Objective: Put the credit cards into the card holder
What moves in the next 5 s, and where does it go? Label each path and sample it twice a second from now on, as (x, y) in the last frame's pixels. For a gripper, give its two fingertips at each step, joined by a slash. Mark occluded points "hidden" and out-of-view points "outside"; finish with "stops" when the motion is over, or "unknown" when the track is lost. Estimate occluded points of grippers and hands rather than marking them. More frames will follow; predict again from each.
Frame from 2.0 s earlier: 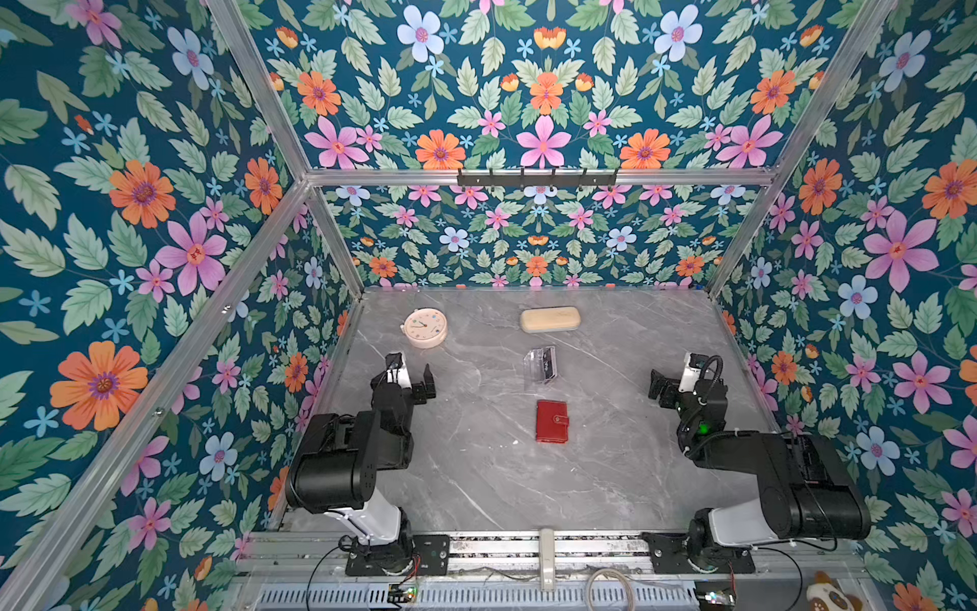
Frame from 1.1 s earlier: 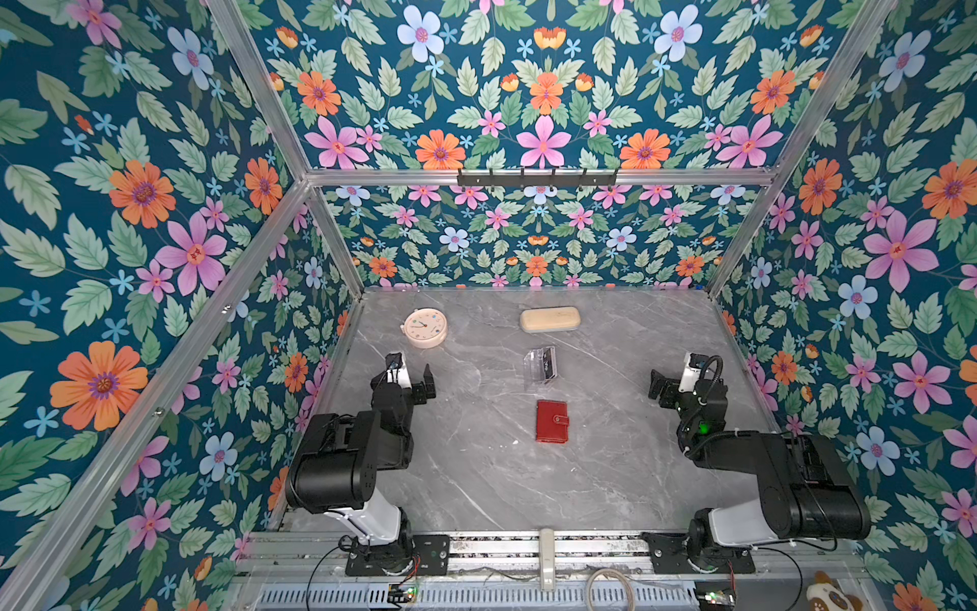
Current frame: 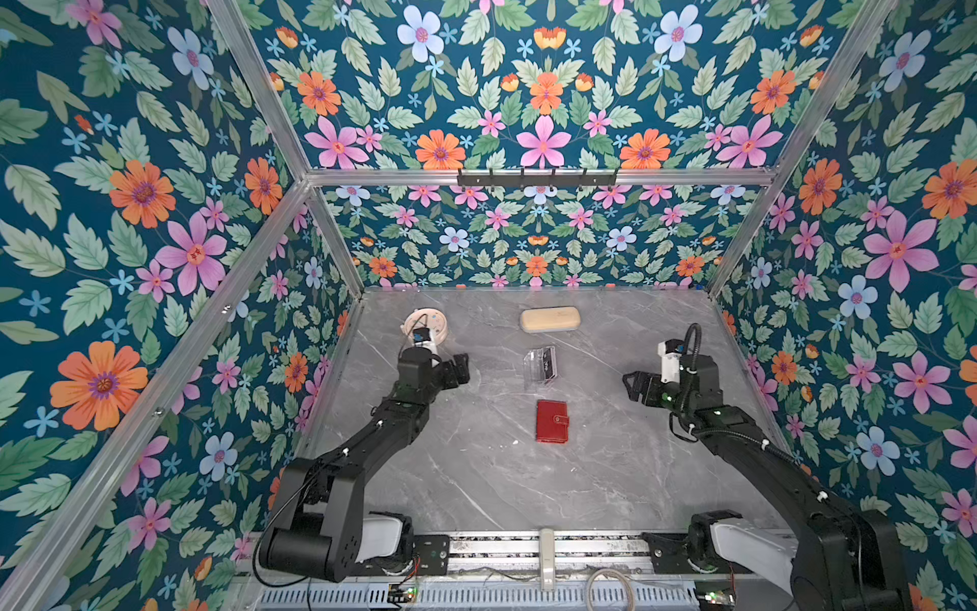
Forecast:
robot's left gripper: (435, 362)/(465, 356) (506, 398)/(524, 396) (529, 415)/(543, 414) (540, 420)/(543, 419) (537, 418)/(538, 418) (537, 418)/(539, 418) (537, 419)/(538, 418) (534, 421)/(538, 420) (531, 415)/(546, 414) (538, 413)/(553, 412) (531, 413)/(543, 412)
robot's right gripper: (624, 378)/(653, 382) (580, 407)/(590, 407) (569, 419)/(573, 419) (562, 421)/(566, 421) (551, 417)/(561, 415) (541, 422)/(553, 420) (548, 419)/(552, 418) (561, 414)/(561, 414) (565, 403)/(565, 403) stops

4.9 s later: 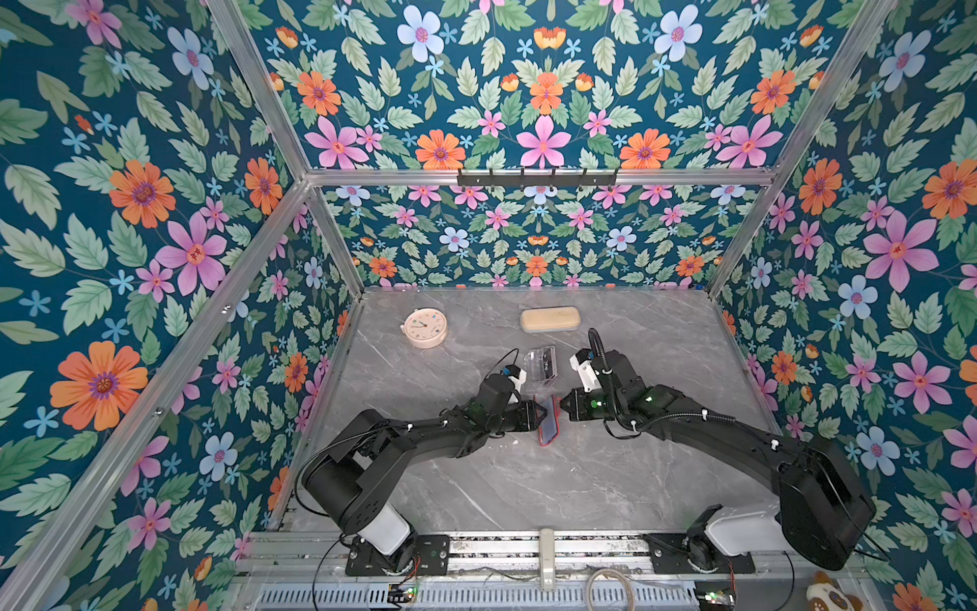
robot's left gripper: (534, 413)/(546, 413) (507, 419)/(523, 418) (498, 420)/(514, 419) (521, 406)/(536, 409) (535, 421)/(546, 423) (541, 424)/(549, 425) (544, 425)/(552, 425) (546, 425)/(546, 425) stops
robot's right gripper: (560, 404)/(561, 404) (565, 408)/(566, 408) (565, 410)/(565, 410) (565, 415)/(565, 415) (564, 418)/(565, 418) (564, 420)/(564, 420) (564, 420)/(564, 420) (567, 417)/(567, 417) (580, 413)/(592, 413) (566, 421)/(572, 421) (550, 422)/(559, 421)

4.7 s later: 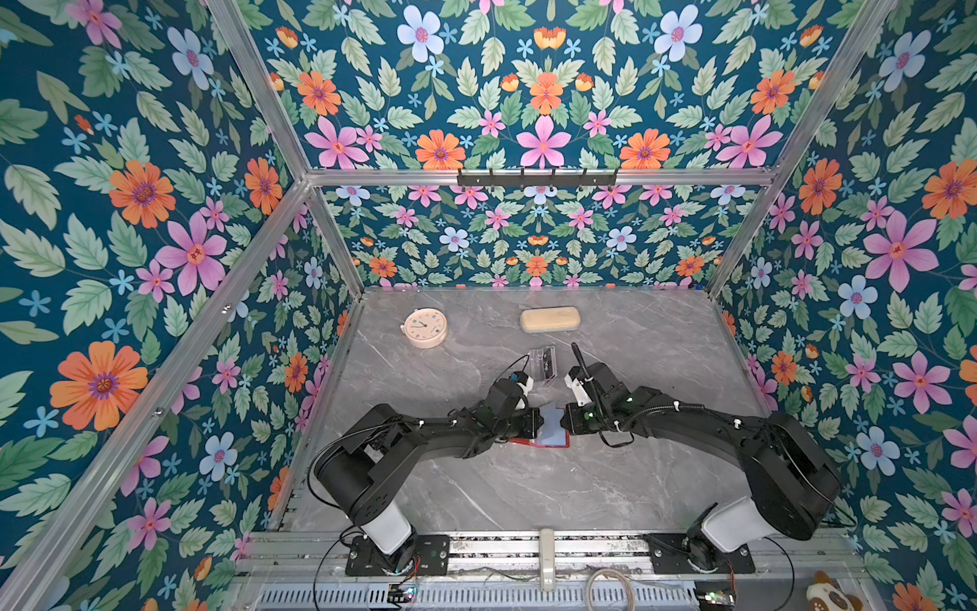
robot's left gripper: (543, 421)/(543, 421) (535, 415)/(544, 416) (526, 413)/(535, 414) (524, 428)/(531, 429) (531, 419)/(540, 419) (523, 378)/(534, 377) (521, 365)/(532, 364) stops
robot's right gripper: (561, 424)/(565, 423) (542, 420)/(554, 420) (536, 424)/(540, 424) (537, 425)/(540, 424) (541, 415)/(550, 414) (557, 384)/(570, 384) (553, 368)/(565, 368) stops

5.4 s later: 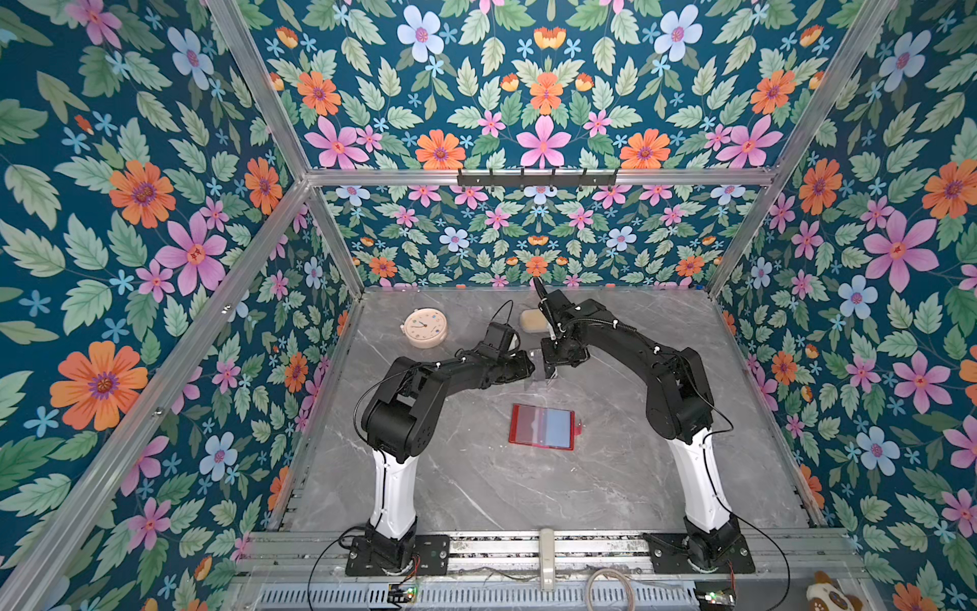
black credit card: (547, 364) (547, 364) (547, 364) (546, 362) (545, 361) (545, 357) (546, 351) (558, 354) (570, 369) (579, 388) (578, 415)
robot's left gripper: (524, 370)/(532, 368) (524, 370)/(532, 368) (524, 370)/(532, 368) (524, 370)/(532, 368) (524, 370)/(532, 368) (524, 370)/(532, 368) (525, 371)/(534, 368) (521, 369)/(535, 364) (515, 367)/(530, 364) (503, 401)/(519, 400) (509, 429)/(524, 427)
robot's right gripper: (550, 363)/(561, 362) (548, 364)/(561, 362) (549, 363)/(561, 362) (551, 361)/(560, 360) (553, 358)/(560, 357) (555, 357)/(558, 356) (554, 356)/(554, 356) (562, 354)/(562, 354) (569, 359)/(569, 359) (581, 385)/(582, 385) (581, 412)/(581, 412)

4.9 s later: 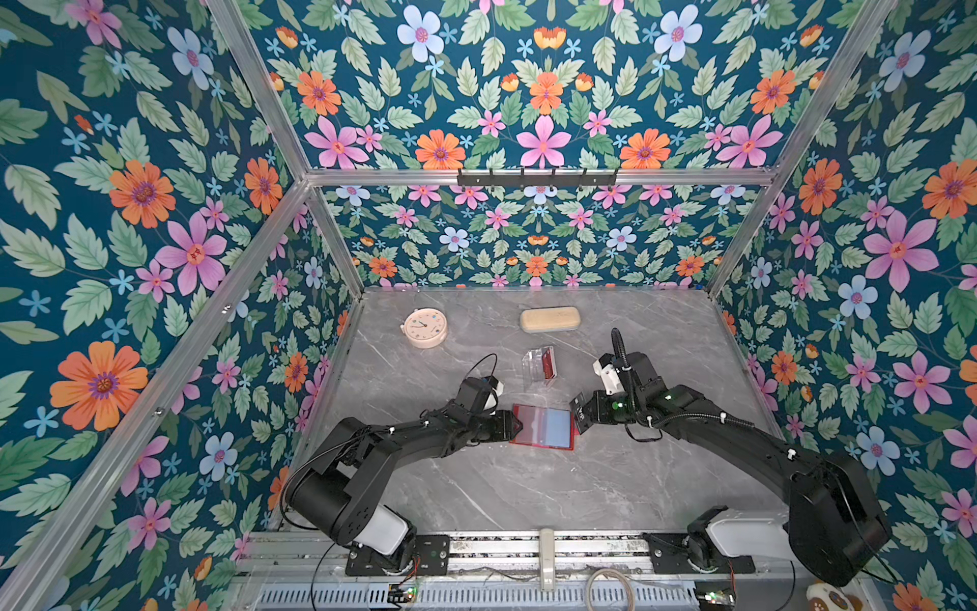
black credit card: (580, 414) (569, 420) (560, 424) (556, 426) (555, 426) (552, 426) stops
robot's right gripper: (582, 410)/(583, 410) (574, 416)/(574, 416) (561, 421)/(561, 421) (557, 423)/(558, 423) (556, 423)/(556, 423) (553, 423)/(553, 423) (552, 422)/(552, 422) (548, 424)/(550, 425) (545, 422)/(555, 424) (550, 423)/(562, 424) (561, 425)/(563, 425)

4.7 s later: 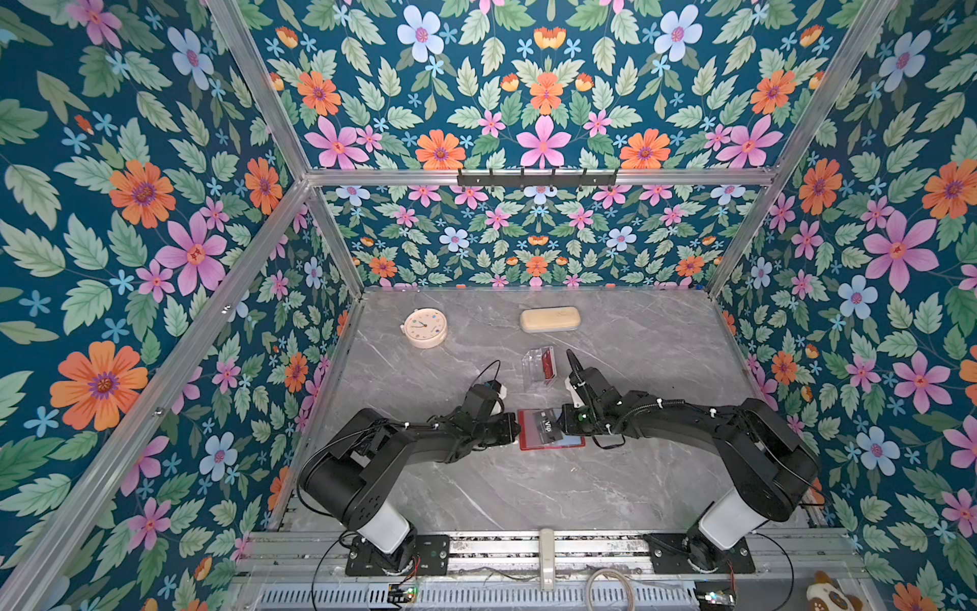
robot's left gripper: (519, 430)/(519, 430) (520, 430)/(520, 430) (520, 430)/(520, 430) (520, 430)/(520, 430) (520, 430)/(520, 430) (520, 430)/(520, 430) (517, 429)/(521, 428) (522, 417)/(535, 417) (547, 422)/(558, 422) (553, 423)/(562, 424) (559, 425)/(559, 425)
robot's right gripper: (557, 425)/(563, 425) (561, 426)/(562, 426) (553, 426)/(561, 425) (557, 425)/(557, 425) (552, 426)/(554, 426) (548, 427)/(555, 426) (564, 423)/(571, 423) (576, 434)/(580, 434) stops

